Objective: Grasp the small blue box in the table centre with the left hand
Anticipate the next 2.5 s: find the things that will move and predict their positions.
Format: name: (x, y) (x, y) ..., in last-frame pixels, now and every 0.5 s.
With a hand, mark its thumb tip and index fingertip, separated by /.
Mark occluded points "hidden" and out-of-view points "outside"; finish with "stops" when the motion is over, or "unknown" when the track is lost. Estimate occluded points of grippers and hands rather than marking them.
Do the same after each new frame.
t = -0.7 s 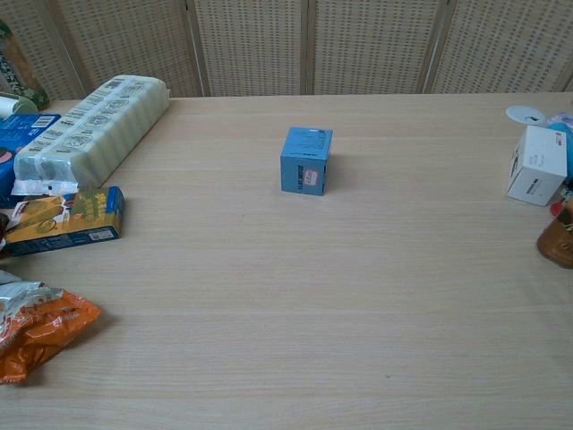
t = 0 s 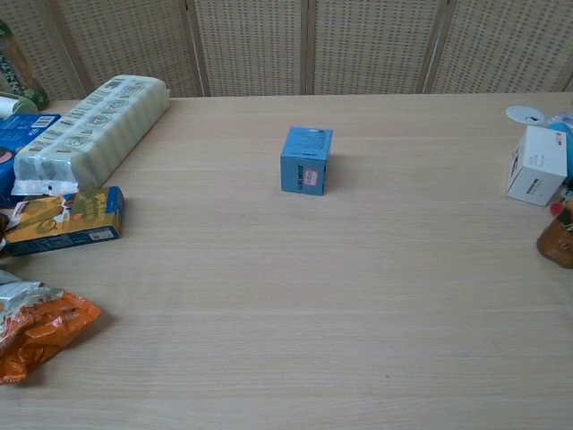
small blue box: (306, 160) (306, 160) (306, 160) (306, 160) (306, 165) (296, 124)
robot hand: outside (116, 182)/(167, 88) (229, 173)/(273, 101) (281, 179)/(317, 117) (300, 188)/(324, 130) (297, 150)/(311, 84)

